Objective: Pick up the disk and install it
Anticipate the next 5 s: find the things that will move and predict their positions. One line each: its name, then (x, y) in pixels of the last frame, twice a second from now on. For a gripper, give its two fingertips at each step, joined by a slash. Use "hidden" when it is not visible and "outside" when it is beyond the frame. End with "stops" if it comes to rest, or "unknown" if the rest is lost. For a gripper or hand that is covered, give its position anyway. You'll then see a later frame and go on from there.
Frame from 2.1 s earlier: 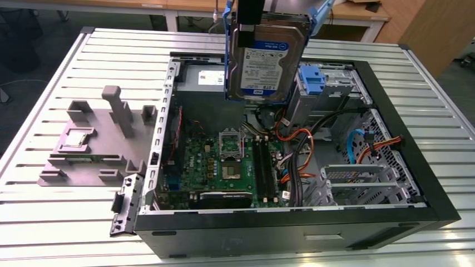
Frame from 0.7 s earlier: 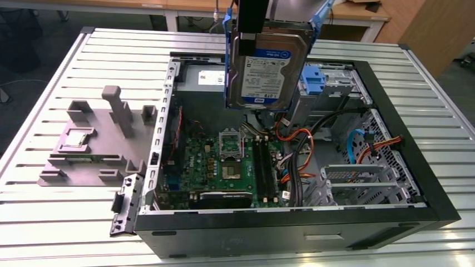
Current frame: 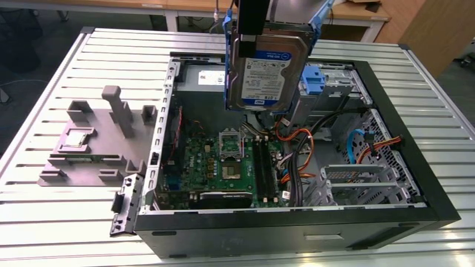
hard disk in blue caddy: (267, 69) (267, 70) (268, 71) (268, 73) (269, 75) (270, 78) (270, 80) (271, 83) (273, 84) (275, 85) (280, 85)
gripper: (249, 55)/(249, 44) (249, 56)/(249, 44) (249, 57)/(249, 45) (250, 59)/(249, 47) (250, 61)/(249, 49) (250, 63)/(250, 51) (251, 66)/(250, 54) (251, 69)/(251, 56) (251, 71)/(251, 58) (256, 71)/(255, 58) (262, 71)/(261, 59)

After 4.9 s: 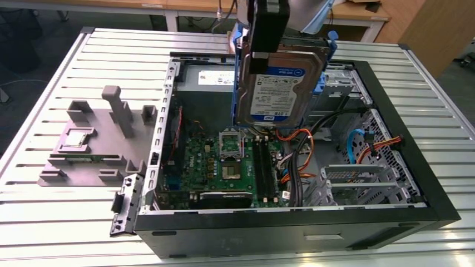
hard disk in blue caddy: (279, 85) (283, 86) (285, 87) (286, 89) (286, 89) (286, 89) (286, 90) (287, 90) (291, 91) (296, 92) (300, 93)
gripper: (261, 71)/(260, 58) (266, 72)/(264, 59) (266, 73)/(265, 60) (267, 74)/(265, 61) (267, 75)/(265, 62) (267, 76)/(266, 63) (267, 76)/(266, 63) (267, 77)/(266, 63) (277, 77)/(275, 64) (285, 78)/(282, 65) (287, 78)/(284, 65)

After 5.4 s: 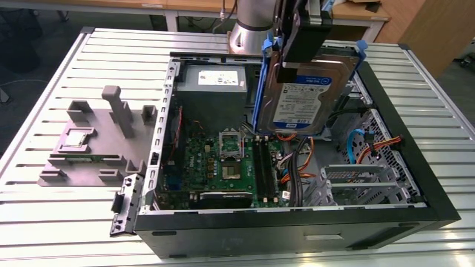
hard disk in blue caddy: (304, 94) (305, 96) (307, 99) (308, 101) (309, 105) (310, 105) (312, 105) (316, 106) (318, 107) (319, 109) (320, 111)
gripper: (287, 80)/(285, 66) (288, 82)/(285, 69) (289, 85)/(286, 71) (290, 88)/(287, 74) (290, 90)/(287, 76) (291, 91)/(288, 77) (295, 91)/(292, 77) (299, 92)/(296, 77) (301, 92)/(297, 78) (301, 93)/(298, 79) (302, 97)/(299, 82)

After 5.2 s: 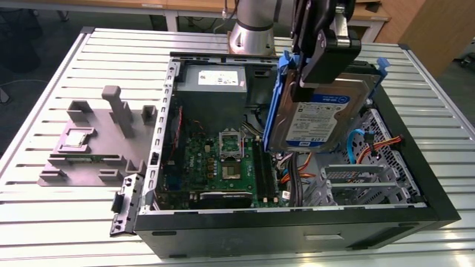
hard disk in blue caddy: (321, 112) (323, 115) (326, 117) (330, 119) (333, 121) (335, 125) (338, 125) (343, 126) (347, 127) (351, 128) (355, 129)
gripper: (303, 98)/(299, 83) (304, 101)/(300, 86) (309, 103)/(305, 88) (313, 105)/(308, 90) (314, 107)/(310, 92) (316, 111)/(312, 96) (321, 113)/(316, 97) (326, 114)/(321, 98) (330, 116)/(325, 100) (334, 117)/(328, 102) (339, 118)/(333, 102)

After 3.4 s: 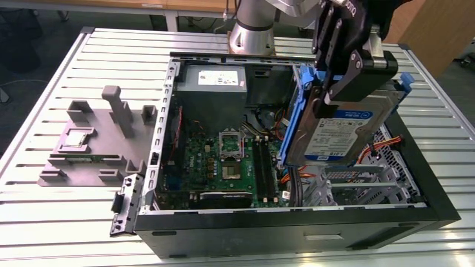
hard disk in blue caddy: (342, 126) (346, 127) (350, 128) (354, 129) (358, 130) (361, 132) (366, 134) (371, 135) (375, 136) (379, 136) (384, 137)
gripper: (325, 114)/(320, 98) (330, 115)/(324, 100) (333, 117)/(327, 102) (338, 118)/(332, 102) (343, 119)/(337, 103) (348, 120)/(341, 104) (352, 122)/(345, 107) (357, 124)/(350, 108) (362, 124)/(354, 108) (367, 125)/(359, 109) (372, 126)/(364, 110)

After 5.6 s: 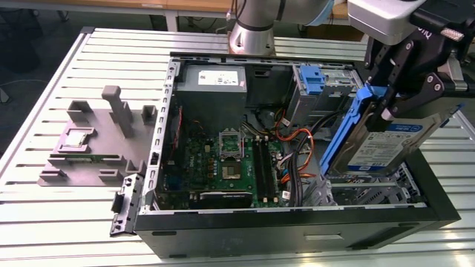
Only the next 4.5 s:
gripper: (377, 127)/(369, 111) (379, 128)/(371, 112) (382, 129)/(373, 113) (388, 130)/(379, 115) (386, 132)/(377, 116) stops

